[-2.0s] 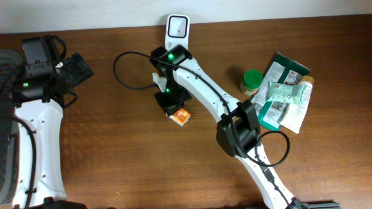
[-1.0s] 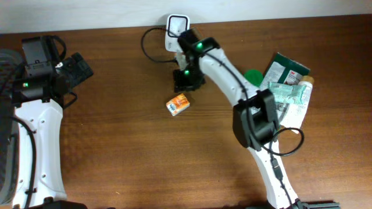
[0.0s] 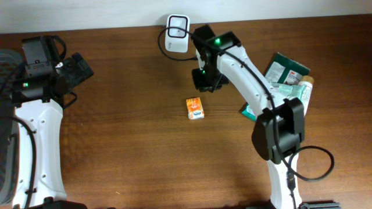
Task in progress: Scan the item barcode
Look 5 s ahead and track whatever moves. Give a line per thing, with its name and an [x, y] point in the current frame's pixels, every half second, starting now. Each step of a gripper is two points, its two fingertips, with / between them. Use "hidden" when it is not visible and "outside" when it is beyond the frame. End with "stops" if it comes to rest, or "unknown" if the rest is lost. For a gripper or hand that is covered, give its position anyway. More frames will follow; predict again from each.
small orange packet: [195, 108] [187, 114] [185, 116] [184, 116] [176, 112] [178, 90] [190, 76] [199, 49] hidden hidden hidden
robot's right gripper: [202, 90]/[206, 89] [190, 105]/[194, 104] [193, 100]/[204, 98] [190, 119]/[197, 118] [176, 117]/[176, 117] [191, 95]/[191, 95] [195, 95]/[195, 95] [208, 25]/[209, 25] [183, 14]/[183, 14] [184, 23]/[184, 22] [185, 27]/[185, 26]

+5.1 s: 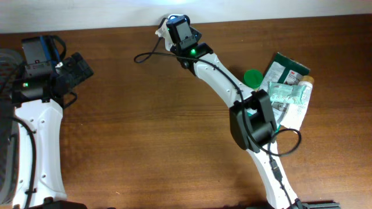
small orange packet: hidden [249, 51] [271, 90] [269, 91] [267, 93] stops
robot's left gripper: [53, 84]/[82, 66] [53, 84]/[82, 66] [53, 84]/[82, 67] [53, 85]/[82, 67] [53, 84]/[82, 67] [53, 84]/[82, 66] [53, 84]/[82, 67] [53, 84]/[82, 67] [53, 84]/[82, 67] [49, 93]/[79, 74] [76, 128]/[109, 122]
robot's right gripper: [184, 34]/[184, 34] [259, 59]/[260, 59] [276, 85]/[284, 88] [274, 71]/[294, 74] [284, 95]/[326, 94] [280, 89]/[324, 77] [262, 120]/[297, 114] [255, 127]/[286, 121] stops

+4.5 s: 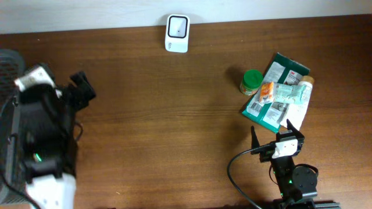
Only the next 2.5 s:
robot's left gripper: [49, 93]/[79, 74] [76, 128]/[109, 122] [83, 137]/[116, 134] stops

